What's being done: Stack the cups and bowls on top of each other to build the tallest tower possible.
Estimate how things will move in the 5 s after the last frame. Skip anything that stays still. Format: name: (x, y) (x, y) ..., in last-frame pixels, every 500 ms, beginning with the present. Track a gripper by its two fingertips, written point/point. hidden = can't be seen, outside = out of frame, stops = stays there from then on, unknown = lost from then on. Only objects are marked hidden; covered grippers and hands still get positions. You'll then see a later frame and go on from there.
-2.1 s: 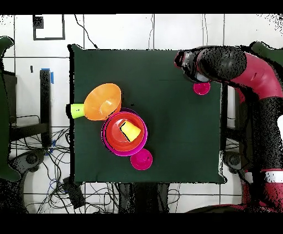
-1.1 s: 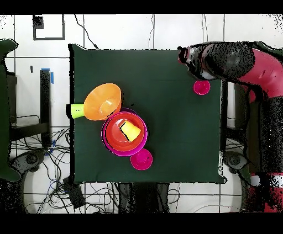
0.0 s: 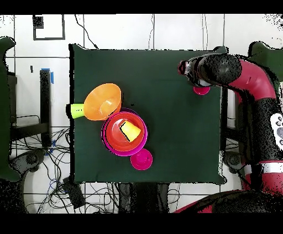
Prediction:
gripper: (181, 67)/(190, 68) (183, 68)/(192, 68) (189, 65)/(198, 65) (196, 59)/(206, 59) (195, 63)/(204, 63) (188, 72)/(197, 72) (187, 76)/(196, 76) (192, 76)/(201, 76) (192, 78)/(200, 78) (186, 81)/(194, 81) (181, 84)/(189, 84)

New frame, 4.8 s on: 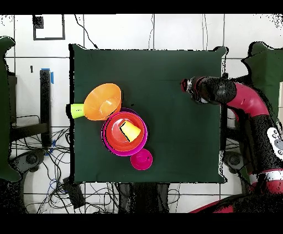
gripper: (183, 83)/(191, 83) (180, 85)/(188, 85) (181, 84)/(189, 84) (189, 80)/(197, 80) (199, 76)/(207, 76) (198, 78)/(207, 78) (198, 83)/(206, 83) (198, 85)/(206, 86) (195, 88)/(203, 89) (192, 89)/(200, 89) (190, 91)/(197, 91)

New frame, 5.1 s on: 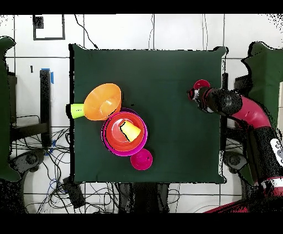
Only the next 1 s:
gripper: (190, 91)/(197, 91) (190, 91)/(197, 91) (195, 88)/(196, 88)

